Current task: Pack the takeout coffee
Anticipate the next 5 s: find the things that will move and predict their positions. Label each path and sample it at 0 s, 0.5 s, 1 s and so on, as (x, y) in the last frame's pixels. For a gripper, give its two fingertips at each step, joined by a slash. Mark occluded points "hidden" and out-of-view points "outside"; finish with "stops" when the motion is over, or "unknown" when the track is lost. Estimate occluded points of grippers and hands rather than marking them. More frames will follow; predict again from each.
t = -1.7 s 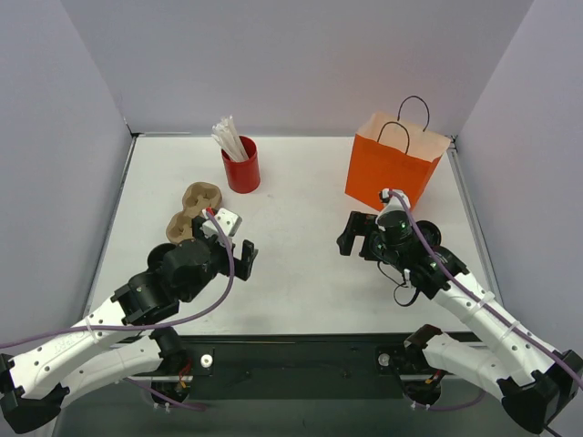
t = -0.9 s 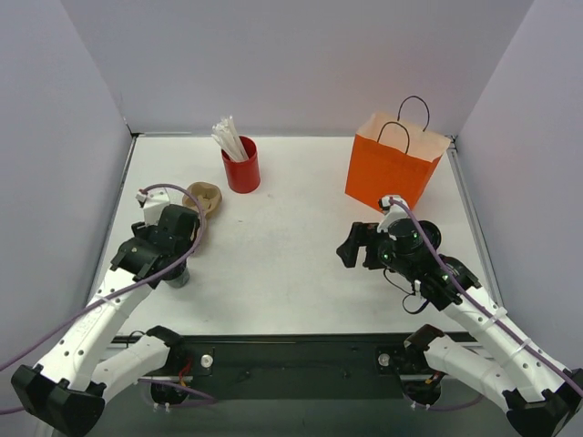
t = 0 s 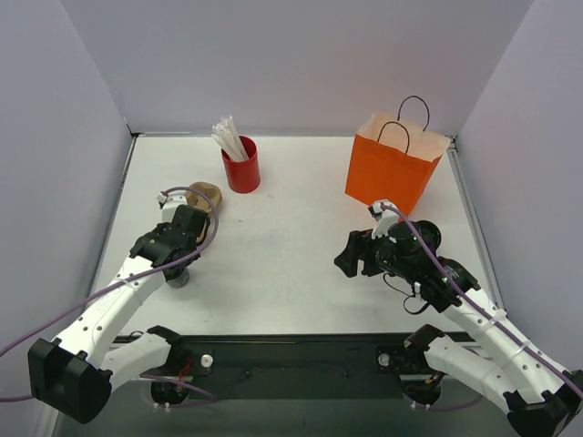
dark translucent cup: (169, 258) (169, 258) (169, 257) (168, 255) (167, 251) (159, 239) hidden hidden hidden (281, 250) (281, 250)
robot's left gripper: (174, 254)/(184, 251) (176, 253)/(182, 252) (179, 253)/(179, 253) (175, 248)/(175, 248) (171, 241)/(171, 241) (164, 221)/(164, 221) (205, 210)/(205, 210) (268, 223)/(268, 223) (290, 242)/(290, 242) (289, 240)/(308, 249) (237, 225)/(268, 235)
robot's right gripper: (337, 260)/(355, 255) (336, 261)/(354, 256) (336, 261)/(354, 256) (336, 261)/(353, 256) (335, 260)/(353, 255) (335, 260)/(353, 255) (341, 258)/(359, 254) (367, 251)/(387, 250) (379, 250)/(400, 250) (379, 251)/(400, 251) (389, 238)/(409, 241)

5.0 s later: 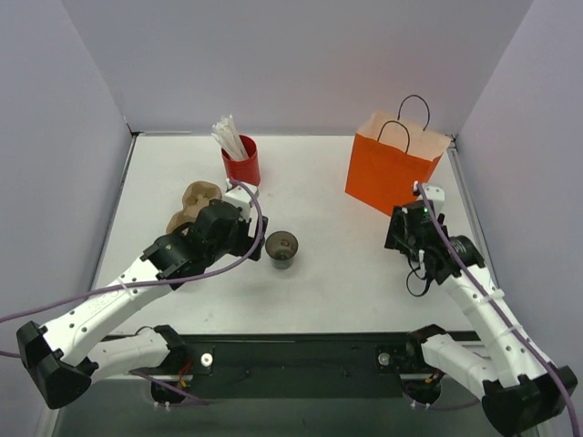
black cup lid: hidden (421, 242) (421, 242) (421, 242) (412, 240) (375, 229) (340, 226) (309, 251) (304, 242) (302, 236) (300, 235)
robot's left gripper: (233, 229)/(264, 241) (225, 240)/(254, 254) (225, 240)/(253, 254) (225, 240)/(253, 254) (225, 241)/(253, 255) (230, 243)/(254, 256) (258, 252)/(275, 266) (279, 240)/(290, 245) (283, 248)/(285, 244) (292, 250)/(292, 244) (295, 249)/(296, 245)
robot's right gripper: (393, 239)/(413, 242) (407, 237)/(419, 241) (406, 236)/(413, 238) (407, 235)/(410, 236) (408, 234)/(411, 234) (393, 224)/(396, 225) (325, 228)/(326, 227) (308, 262)/(307, 260) (304, 255)/(303, 252) (299, 246)/(299, 243) (297, 246)/(297, 244)

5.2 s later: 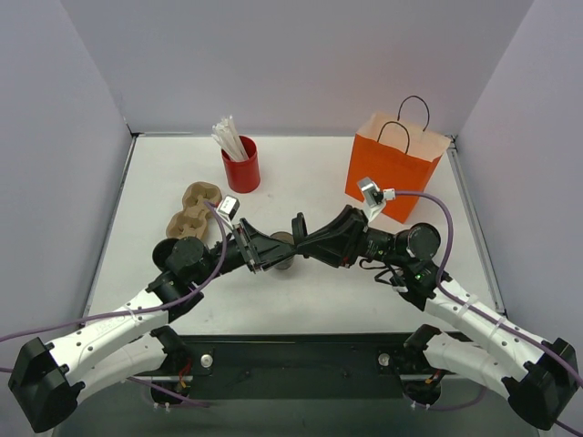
black cup lid: (300, 235) (299, 239) (298, 240) (296, 237) (298, 244) (306, 243) (328, 250) (335, 253) (318, 238) (310, 260) (310, 275)
robot's left gripper: (296, 250)/(296, 246) (296, 247)/(296, 244) (295, 244)/(295, 240) (294, 241)/(294, 241) (294, 240)/(294, 240) (289, 236)/(289, 236) (296, 245)/(296, 245) (277, 236)/(286, 235) (260, 227)/(268, 236) (261, 236)/(265, 260) (289, 261)/(286, 285)
robot's right gripper: (297, 247)/(297, 244) (297, 250)/(296, 248) (297, 251)/(296, 249) (296, 249)/(296, 247) (293, 251)/(292, 248) (301, 250)/(301, 249) (322, 252)/(323, 252) (324, 260)/(325, 259) (315, 236)/(315, 235) (307, 268)/(307, 268) (303, 277)/(303, 277)

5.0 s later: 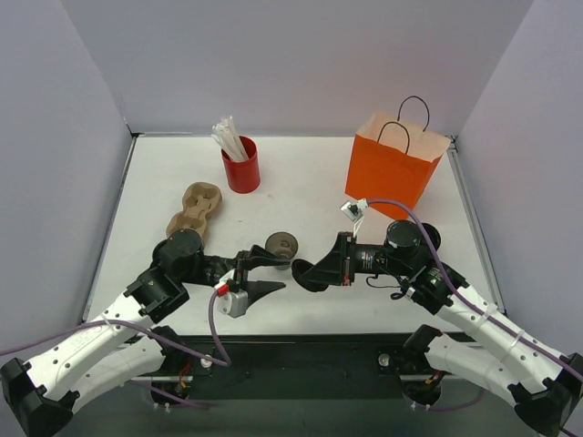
black cup lid: (310, 276) (309, 277) (305, 278) (298, 261) (289, 240) (288, 246) (289, 246) (295, 242) (295, 234) (282, 237) (282, 243)
robot's left gripper: (290, 261)/(287, 285) (303, 265)/(299, 287) (304, 273)/(303, 284) (291, 251)/(295, 261) (279, 238)/(284, 242) (279, 245)/(284, 246) (280, 245)/(285, 247) (274, 243)/(288, 251) (224, 220)/(251, 234) (198, 232)/(227, 246) (195, 232)/(223, 245)
robot's right gripper: (303, 277)/(303, 277) (303, 279)/(303, 279) (305, 279)/(306, 277) (333, 254)/(342, 246) (317, 251)/(326, 244) (307, 242)/(316, 235) (300, 241)/(305, 238) (309, 238)/(310, 237) (308, 229)/(308, 228) (291, 231)/(292, 231) (293, 236)/(293, 236)

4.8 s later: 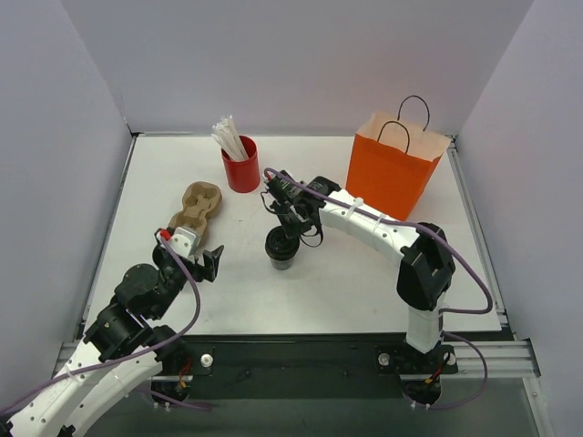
robot's left gripper: (195, 231)/(223, 245) (195, 232)/(223, 245) (194, 232)/(223, 245) (195, 232)/(223, 245) (195, 232)/(223, 245) (194, 232)/(223, 245) (194, 232)/(223, 245) (195, 232)/(223, 245) (229, 241)/(251, 248) (252, 239)/(273, 241) (257, 238)/(277, 240)

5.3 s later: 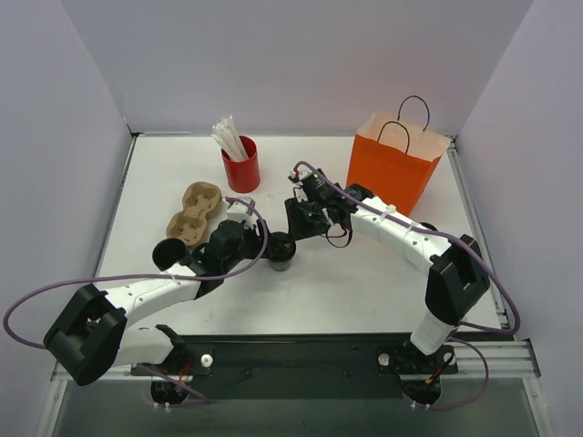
robot's left gripper: (258, 238)/(277, 239) (261, 239)/(278, 241) (256, 236)/(273, 236) (250, 237)/(265, 236) (254, 242)/(266, 240) (252, 242)/(264, 240) (255, 250)/(265, 247) (257, 249)/(267, 246) (257, 248)/(266, 245) (255, 243)/(265, 240) (257, 236)/(267, 235)
robot's right gripper: (291, 239)/(300, 237) (285, 245)/(293, 244) stops

